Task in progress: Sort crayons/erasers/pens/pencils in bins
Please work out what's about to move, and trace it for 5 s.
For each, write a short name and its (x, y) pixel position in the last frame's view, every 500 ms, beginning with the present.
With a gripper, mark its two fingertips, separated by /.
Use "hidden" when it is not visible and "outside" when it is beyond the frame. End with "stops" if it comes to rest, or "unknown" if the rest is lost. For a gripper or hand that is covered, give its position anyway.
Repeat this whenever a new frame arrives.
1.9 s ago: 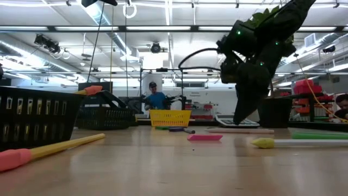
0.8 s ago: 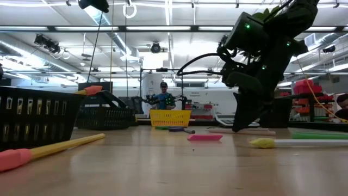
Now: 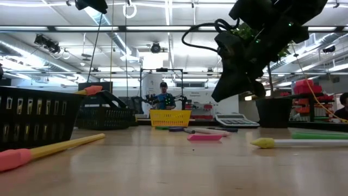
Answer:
pale pink pen: (209, 131) (209, 131) (209, 131) (209, 131) (209, 131) (209, 131) (209, 131) (209, 131) (210, 132) (214, 132) (216, 130)
gray pen: (189, 131) (189, 131) (189, 131) (189, 131) (189, 131) (189, 131) (189, 131) (189, 131) (189, 131) (181, 131) (171, 131)
robot's left gripper: (107, 13)/(107, 9) outside (152, 13)/(153, 8) (195, 49)/(191, 46) (199, 83)/(198, 83) (201, 101)/(196, 101) (209, 118)/(206, 118) (208, 122)/(204, 122) (211, 133)/(206, 135) (215, 134)/(211, 135) (218, 138)/(217, 139)
robot's right gripper: (214, 98)/(216, 101) (229, 97)/(233, 101) (226, 68)/(231, 77) (237, 13)/(239, 23) outside outside outside outside outside outside outside

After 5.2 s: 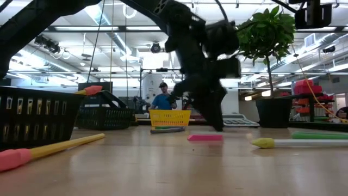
pale pink pen: (216, 130) (206, 127) stops
robot's left gripper: (223, 128)/(222, 128) (204, 95)/(204, 95) (183, 91)/(183, 91) (197, 97)/(199, 96) (192, 118)/(198, 118) (194, 123)/(199, 125) (193, 124)/(198, 127) (192, 126)/(193, 127) (197, 117)/(198, 117) (191, 101)/(191, 101) (180, 59)/(180, 58)
robot's right gripper: outside (242, 13)/(245, 22) (234, 26)/(238, 34) (232, 33)/(235, 40) (232, 32)/(236, 40) (235, 30)/(238, 39) (235, 29)/(238, 38) (235, 29)/(238, 38) (235, 29)/(238, 38) (235, 29)/(237, 37) (226, 43)/(227, 46)

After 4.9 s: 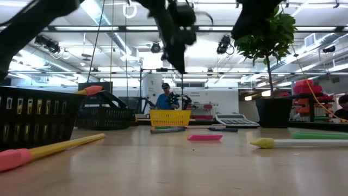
pale pink pen: (206, 126) (206, 126) (206, 126) (206, 126) (206, 126) (206, 126) (204, 126) (202, 127) (200, 127) (198, 127) (196, 127)
robot's left gripper: (183, 72)/(183, 72) (145, 31)/(145, 31) (102, 10)/(102, 10) (97, 7)/(98, 5) (96, 7)/(96, 6) (94, 6)/(94, 6) (98, 2)/(98, 1) outside stops
robot's right gripper: (231, 37)/(233, 41) (218, 85)/(218, 87) (212, 112)/(211, 112) (214, 118)/(214, 117) (220, 123)/(220, 123) (220, 132)/(220, 131) (222, 131)/(222, 131) (212, 102)/(212, 102) (193, 105)/(193, 105) (196, 124)/(196, 124) (195, 133)/(196, 133)

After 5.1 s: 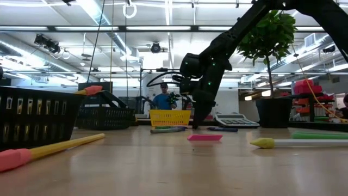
robot's right gripper: (195, 133)/(195, 133) (193, 128)/(193, 128) (176, 93)/(176, 93) (176, 90)/(179, 92) (191, 108)/(200, 112) (185, 117)/(195, 120) (183, 125)/(193, 126) (186, 128)/(196, 129) (188, 132)/(198, 133) (185, 131)/(196, 131) (186, 129)/(197, 130)

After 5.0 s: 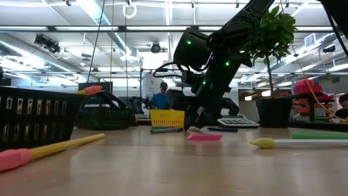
pale pink pen: (194, 129) (193, 129) (193, 128) (194, 128) (182, 83) (177, 87) (171, 94) (171, 104) (172, 106) (168, 111) (167, 117)
robot's left gripper: outside outside outside (95, 1)/outside (104, 6)/(104, 6) (111, 16)/(112, 16) (113, 15)/(114, 15) (113, 11)/(113, 10) (112, 7)/(112, 6) outside outside
robot's right gripper: (186, 129)/(197, 130) (191, 137)/(200, 137) (196, 137)/(199, 137) (192, 128)/(196, 129) (184, 83)/(186, 83) (181, 86)/(182, 87) (173, 89)/(174, 90) (172, 103)/(173, 104) (173, 104)/(174, 105) (172, 104)/(176, 107) (167, 82)/(172, 86)

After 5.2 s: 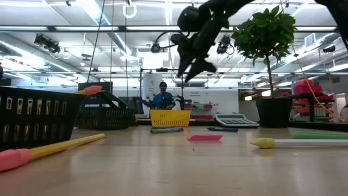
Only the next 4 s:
robot's right gripper: (179, 77)/(185, 82) (171, 57)/(183, 65) (180, 51)/(195, 60) (161, 13)/(171, 25) (170, 7)/(177, 17) (202, 77)/(204, 84) (272, 72)/(260, 84) (246, 91)/(239, 99) (279, 140)/(263, 139)

